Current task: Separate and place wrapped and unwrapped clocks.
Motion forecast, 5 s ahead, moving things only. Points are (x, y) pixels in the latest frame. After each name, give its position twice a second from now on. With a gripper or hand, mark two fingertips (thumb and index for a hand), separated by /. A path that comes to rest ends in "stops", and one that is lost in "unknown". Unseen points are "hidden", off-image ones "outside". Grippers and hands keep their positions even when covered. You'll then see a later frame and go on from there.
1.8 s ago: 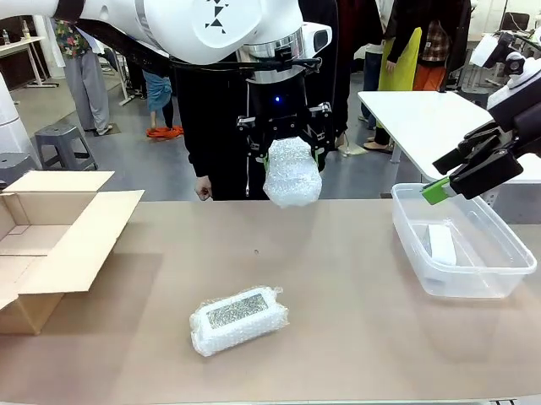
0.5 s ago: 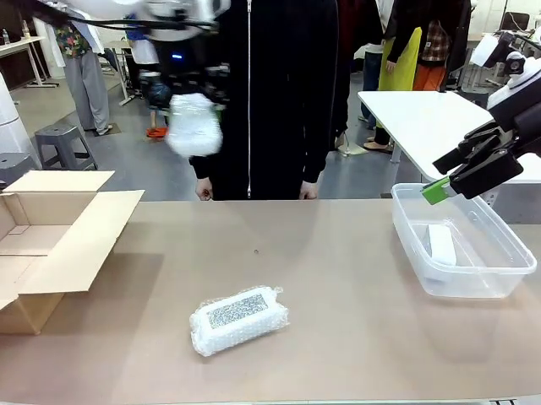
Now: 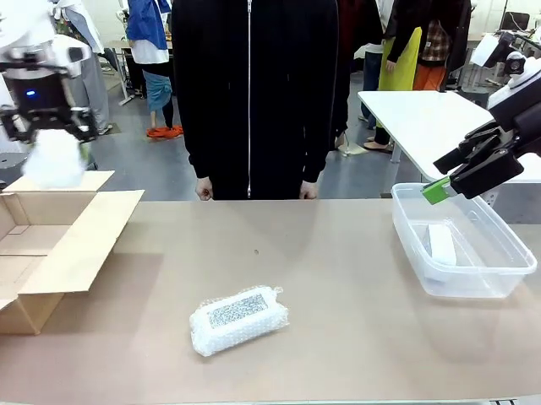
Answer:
white bubble-wrapped clock: (55, 159) (28, 193) (27, 183) (30, 189) (29, 197) (32, 206) (38, 227) (43, 252) stops
robot's left gripper: (79, 160)/(39, 160) (58, 192)/(19, 191) (54, 182)/(14, 181) (58, 191)/(24, 185) (47, 203)/(15, 195) (52, 212)/(18, 206) (57, 211)/(20, 203) (56, 211)/(20, 203) (40, 205)/(2, 197) (9, 163)/outside (5, 150)/outside

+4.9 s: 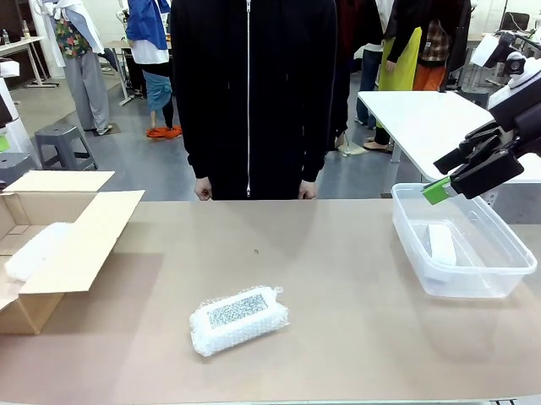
hand on the left: (211, 197)/(204, 199) (211, 197)/(204, 199) (211, 197)/(204, 199) (211, 198)/(204, 199) (211, 198)/(204, 200) (211, 198)/(204, 200) (211, 198)/(204, 200) (211, 198)/(204, 199) (215, 182)/(206, 185) (230, 126)/(217, 143) (256, 174)/(234, 203)
hand on the right: (299, 198)/(306, 200) (299, 198)/(306, 200) (299, 198)/(306, 200) (299, 198)/(306, 200) (299, 198)/(306, 200) (299, 198)/(306, 200) (299, 198)/(306, 200) (300, 198)/(307, 200) (300, 198)/(307, 200) (302, 198)/(309, 200) (312, 195)/(318, 197)
robot's left gripper: (4, 152)/outside (11, 153)/outside (8, 151)/outside (8, 151)/outside (8, 151)/outside (28, 147)/(8, 155) outside outside/(1, 178) (11, 186)/(21, 173) (2, 177)/(13, 167) (2, 177)/(13, 167)

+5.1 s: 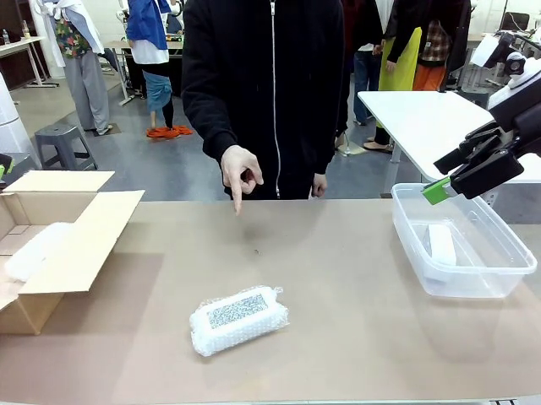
robot's left gripper: (2, 177)/(13, 167) (2, 177)/(13, 167) (2, 177)/(13, 167) (16, 185)/(29, 170) (147, 279)/(168, 231) (197, 319)/(212, 266) (207, 315)/(214, 267) (219, 316)/(217, 271) (242, 321)/(226, 284) (242, 320)/(228, 286) (248, 326)/(236, 290)

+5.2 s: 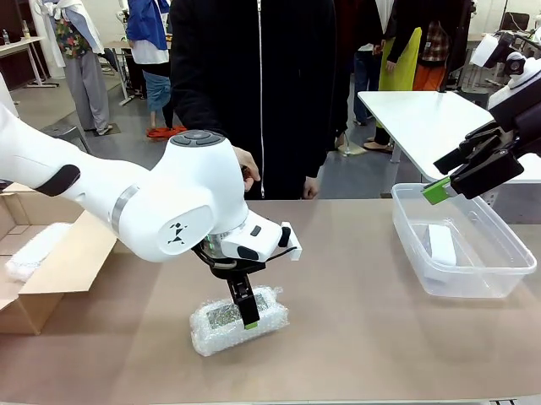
bubble-wrapped clock with grey display: (239, 321) (239, 321) (239, 321) (239, 321) (240, 320) (242, 285) (237, 222) (233, 197) (233, 198) (233, 197) (227, 191)
hand on the left: (259, 180)/(238, 213) (256, 181)/(235, 214) (256, 181)/(235, 214) (256, 181)/(235, 214) (255, 180)/(234, 213) (242, 103)/(230, 133) (214, 135)/(207, 149) (205, 194)/(198, 197) (211, 197)/(204, 200) stops
robot's left gripper: (251, 325)/(239, 290) (250, 329)/(237, 294) (246, 337)/(232, 303) (246, 336)/(233, 304) (245, 334)/(234, 306) (255, 304)/(241, 278) (243, 223)/(222, 199) (246, 217)/(222, 194) (246, 207)/(221, 184) stops

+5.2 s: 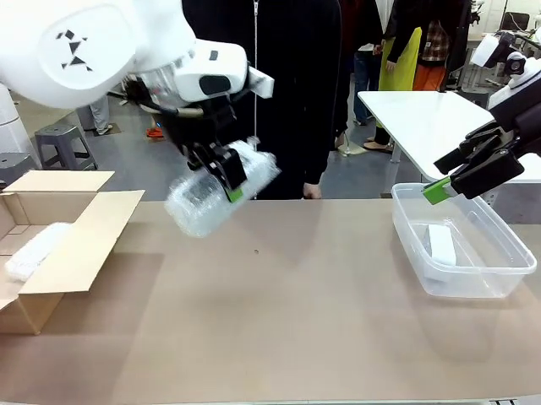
bubble-wrapped clock with grey display: (222, 187) (94, 182) (26, 210) (16, 227) (17, 232) (19, 263) stops
robot's left gripper: (238, 200)/(212, 179) (114, 161)/(79, 154) (40, 212)/(1, 206) (35, 229)/(0, 224) (34, 225)/outside (33, 217)/outside (34, 213)/outside (28, 162)/outside (13, 129)/outside stops

